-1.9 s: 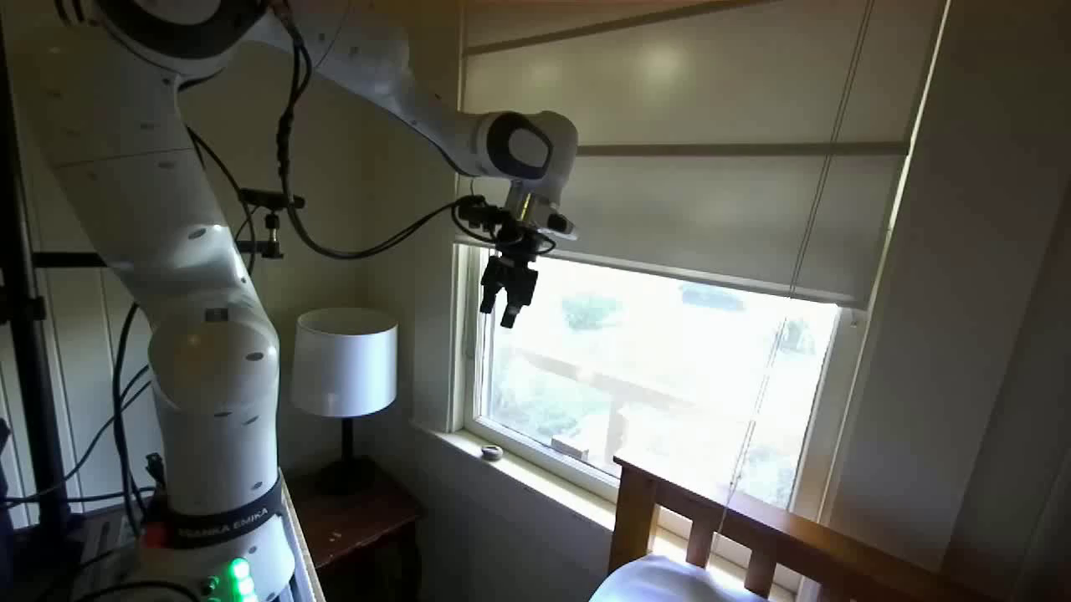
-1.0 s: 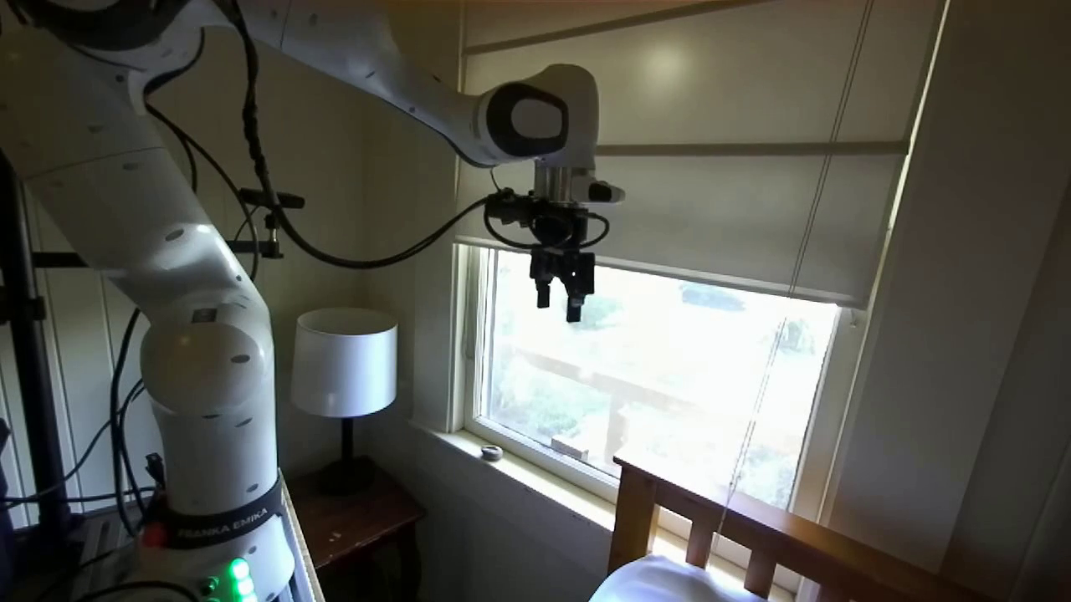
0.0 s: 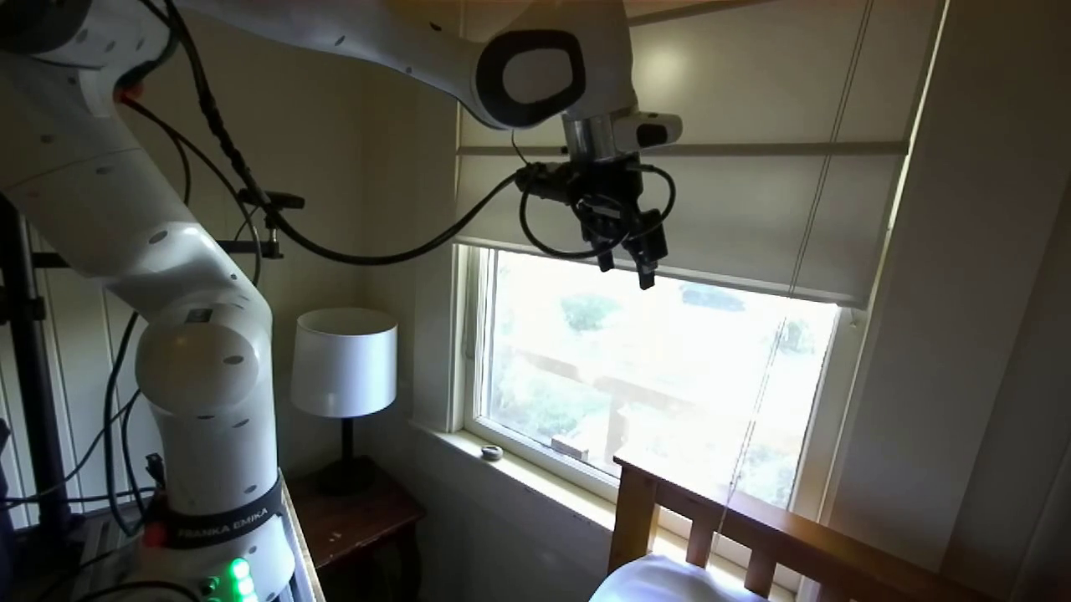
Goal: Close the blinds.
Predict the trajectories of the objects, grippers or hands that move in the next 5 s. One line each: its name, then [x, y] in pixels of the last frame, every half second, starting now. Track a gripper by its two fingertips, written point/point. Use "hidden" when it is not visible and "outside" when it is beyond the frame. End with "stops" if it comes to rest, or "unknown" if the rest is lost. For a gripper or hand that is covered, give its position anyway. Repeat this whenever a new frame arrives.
gripper: [648, 288]/[610, 272] [765, 170]/[705, 176] [839, 39]/[770, 66] [855, 27]/[785, 55] [862, 60]/[796, 74] [903, 82]/[837, 91] [871, 74]/[843, 78] [851, 81]/[843, 82] [852, 74]/[809, 77] [866, 86]/[798, 89] [885, 97]/[814, 101]

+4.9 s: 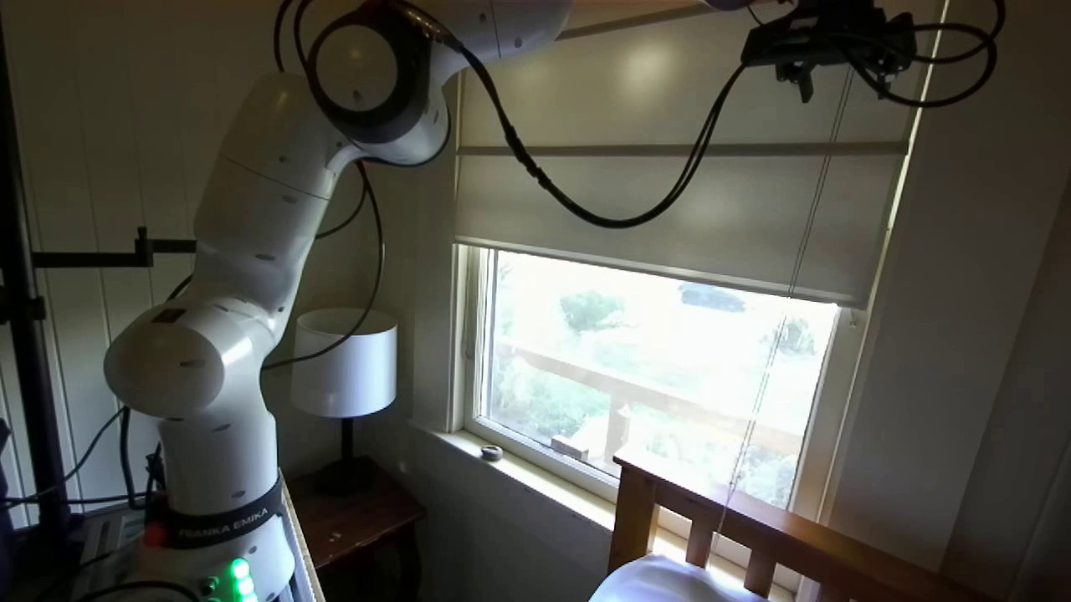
thin blind pull cord: [797, 276] [797, 276] [797, 276] [797, 276] [777, 276] [747, 276] [717, 276] [672, 274] [639, 271] stops
gripper: [882, 94]/[812, 99] [886, 102]/[815, 106] [883, 112]/[818, 117] [863, 122]/[835, 123] [852, 124]/[851, 124] [826, 96]/[825, 96] [749, 82]/[749, 82] [676, 80]/[676, 80] [657, 70]/[657, 70] [650, 66]/[650, 66] [679, 61]/[678, 61]

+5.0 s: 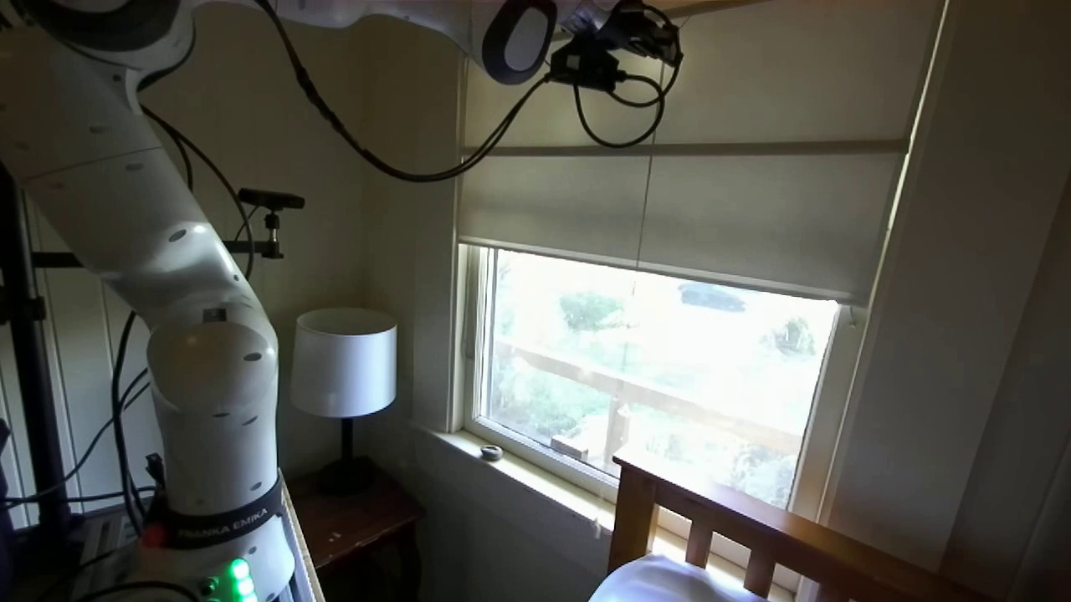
white fabric window blind: [684, 130] [683, 135] [681, 157] stops
thin blind pull cord: [638, 264] [638, 258] [748, 244] [827, 269] [866, 266] [880, 264] stops
gripper: [679, 61]/[678, 61] outside outside outside [723, 76]/[698, 78] [724, 151]/[683, 145] [741, 138]/[697, 134] [790, 108]/[725, 113] [802, 109]/[734, 116] [935, 50]/[840, 77] [973, 8]/[874, 45]

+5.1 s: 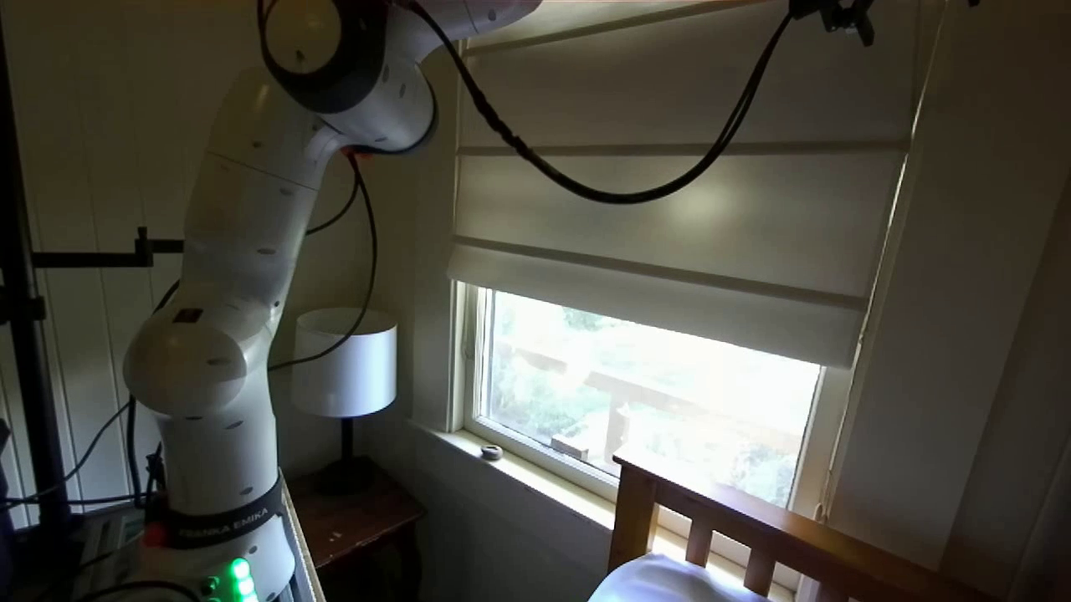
gripper: [973, 2]/[875, 40] outside/[877, 15] outside/[867, 23] [938, 12]/[862, 41] [918, 29]/[886, 42] [898, 36]/[898, 36] [884, 28]/[883, 29] outside [951, 2]/[867, 37] [965, 12]/[877, 49] [949, 16]/[867, 50]

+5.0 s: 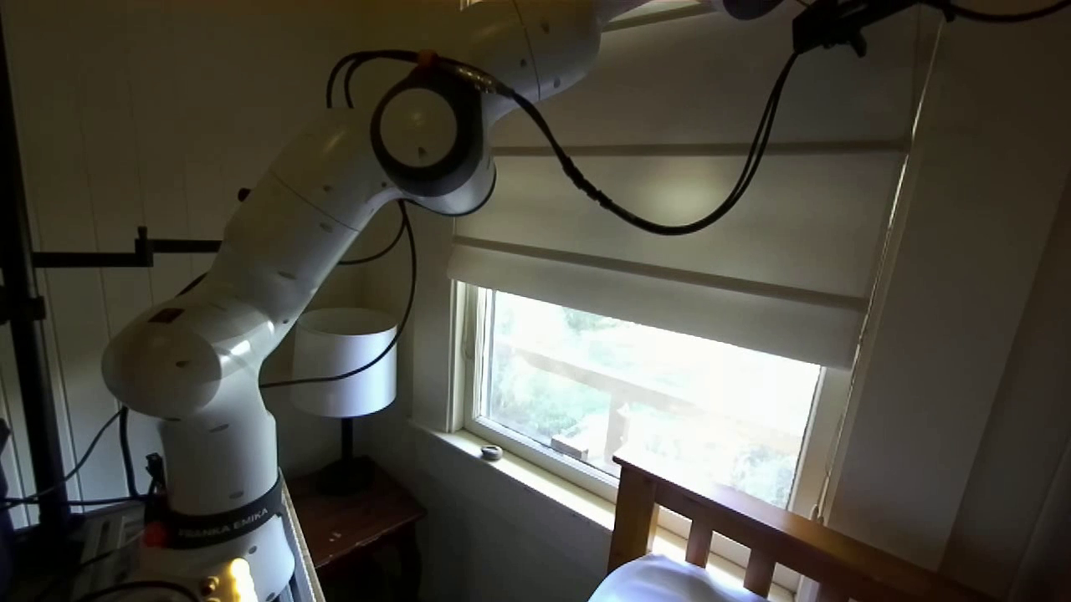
thin blind pull cord: [880, 264] [880, 264] [880, 264] [880, 264] [882, 267] [821, 275] [724, 251] [709, 250] [705, 253] [686, 248] [661, 241]
gripper: [949, 16]/[867, 50] [957, 18]/[876, 52] [921, 41]/[876, 59] [925, 38]/[920, 39] outside outside [768, 49]/[767, 49] [753, 36]/[753, 36] [730, 65]/[729, 65] [726, 69]/[725, 69] [688, 81]/[688, 81]

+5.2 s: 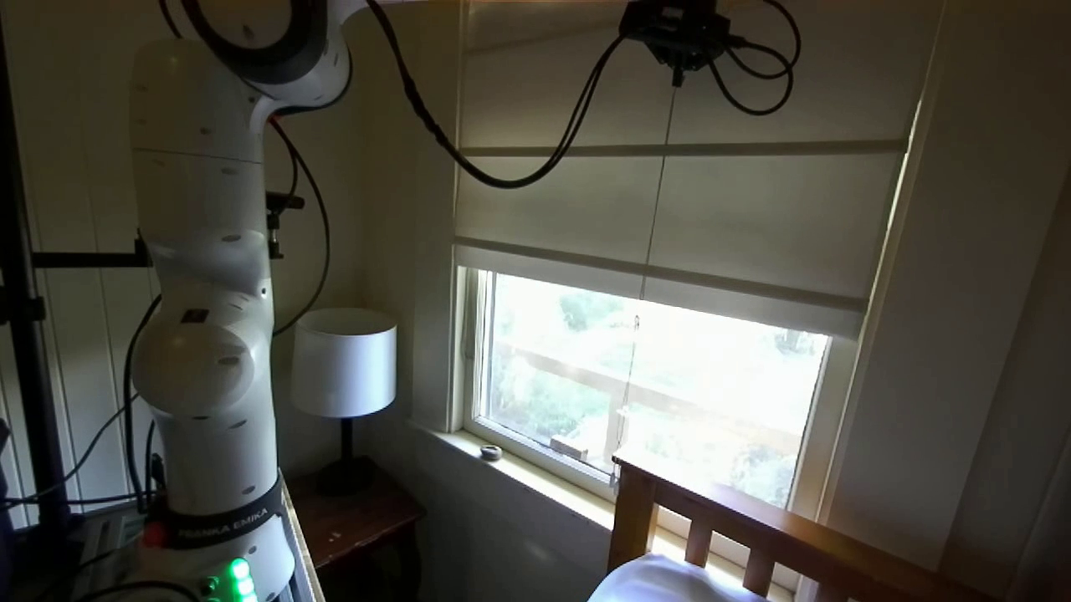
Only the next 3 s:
white fabric window blind: [681, 150] [680, 157] [679, 164] [677, 179] [675, 214] [673, 242] [674, 242]
thin blind pull cord: [651, 237] [680, 232] [710, 227] [766, 197] [847, 137] hidden hidden
gripper: [680, 85]/[679, 85] [674, 95]/[674, 95] [727, 55]/[727, 55] outside outside outside/[742, 7] [722, 68]/[666, 72]

